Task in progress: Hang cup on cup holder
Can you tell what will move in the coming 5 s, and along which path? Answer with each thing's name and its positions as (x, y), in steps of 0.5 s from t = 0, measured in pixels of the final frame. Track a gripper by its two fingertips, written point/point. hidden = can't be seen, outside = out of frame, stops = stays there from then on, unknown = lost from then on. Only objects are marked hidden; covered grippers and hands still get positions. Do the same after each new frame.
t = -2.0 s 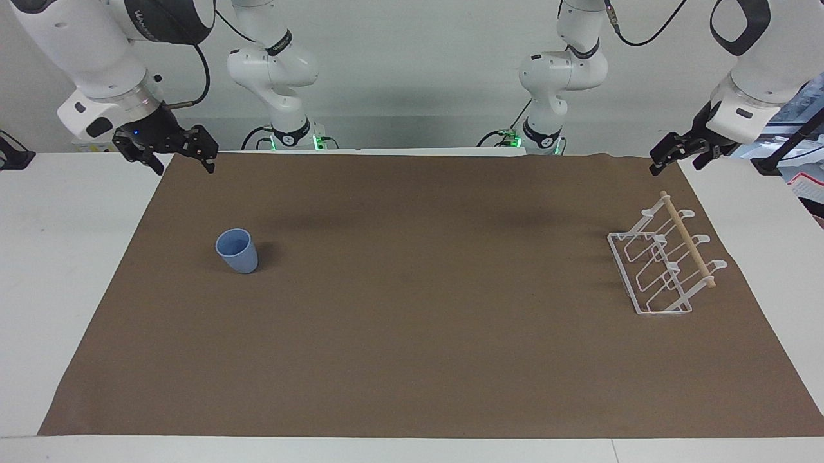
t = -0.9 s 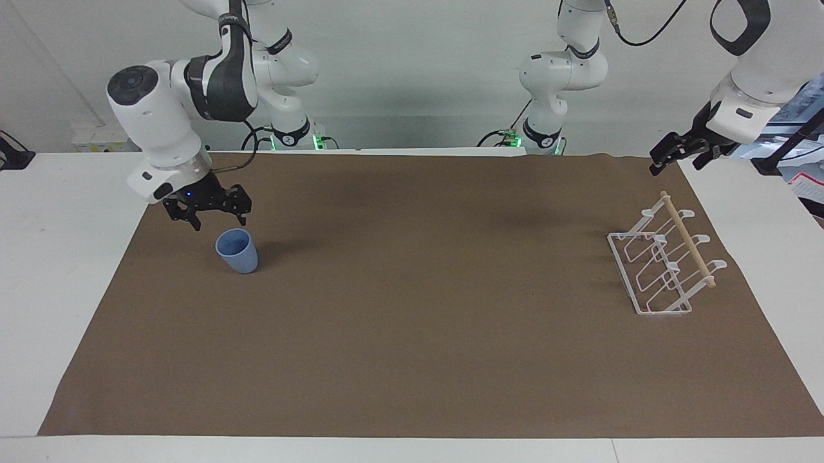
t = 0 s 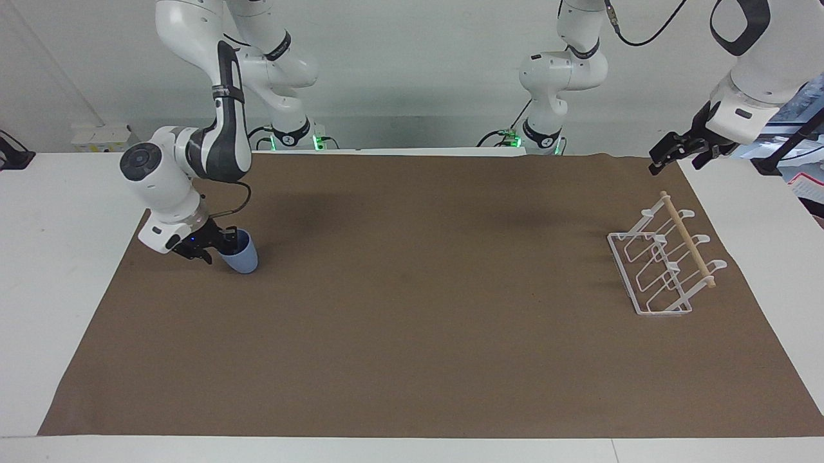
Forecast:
blue plastic cup: (237, 251) (242, 253) (321, 231) (406, 206) (491, 181) stops
left gripper: (210, 264)/(239, 251) (230, 257)/(237, 251) (308, 235)/(313, 228) (388, 212)/(392, 205) (469, 189)/(471, 181) stops
right gripper: (651, 174)/(697, 168) (646, 169)/(690, 164) (629, 169)/(662, 167) (609, 172)/(628, 174) (588, 175)/(594, 180) (586, 176)/(591, 181) (583, 178)/(589, 183) (579, 179)/(586, 184) (574, 179)/(579, 184) (563, 187)/(569, 191) (533, 160)/(538, 195)

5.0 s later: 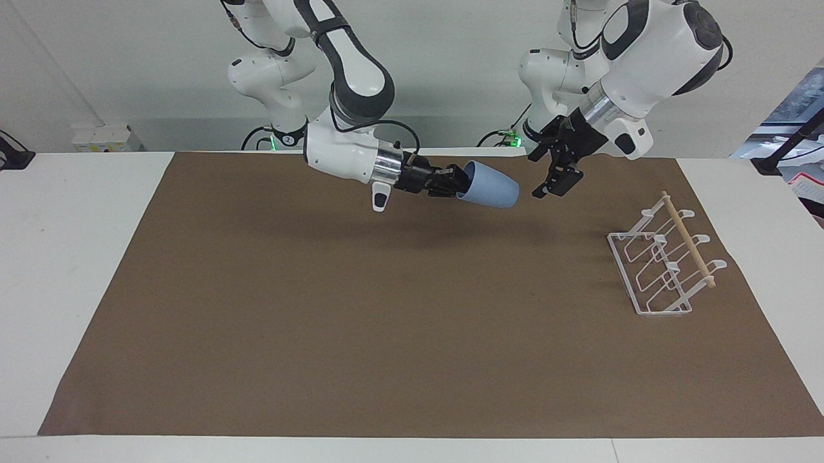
blue plastic cup: (488, 185) (489, 184) (487, 186) (503, 192) (539, 200) (654, 221) (713, 243) (700, 257) (677, 266) (659, 276) (657, 275)
left gripper: (466, 193)/(470, 185) (468, 192)/(472, 184) (466, 193)/(470, 185) (454, 199)/(464, 189) (432, 210)/(454, 194) (298, 244)/(336, 233) (189, 203)/(239, 201) (145, 154)/(197, 156) stops
right gripper: (530, 158)/(536, 195) (507, 163)/(512, 199) (492, 170)/(492, 203) (508, 184)/(505, 209) (541, 207)/(538, 216) (649, 210)/(642, 240) (705, 226)/(705, 266) (692, 240)/(695, 281) (677, 245)/(683, 284) (686, 235)/(698, 268) (716, 220)/(724, 224)

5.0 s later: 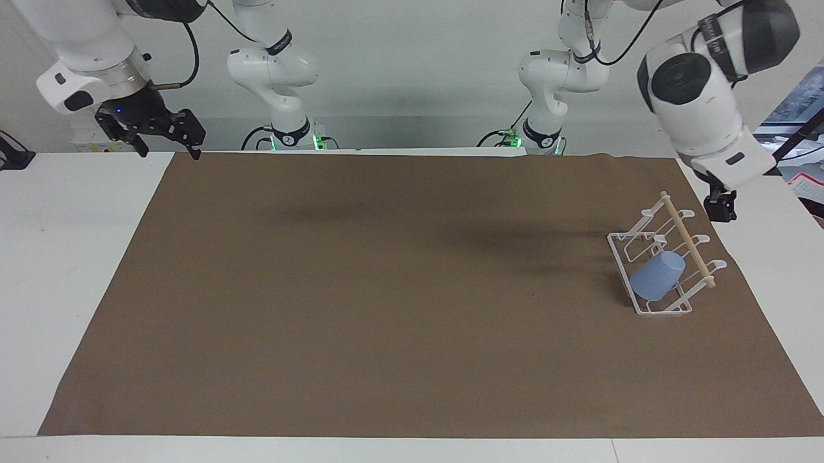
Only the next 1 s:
right gripper: (718, 219)/(726, 221) (687, 195)/(692, 203) (640, 194)/(684, 186)

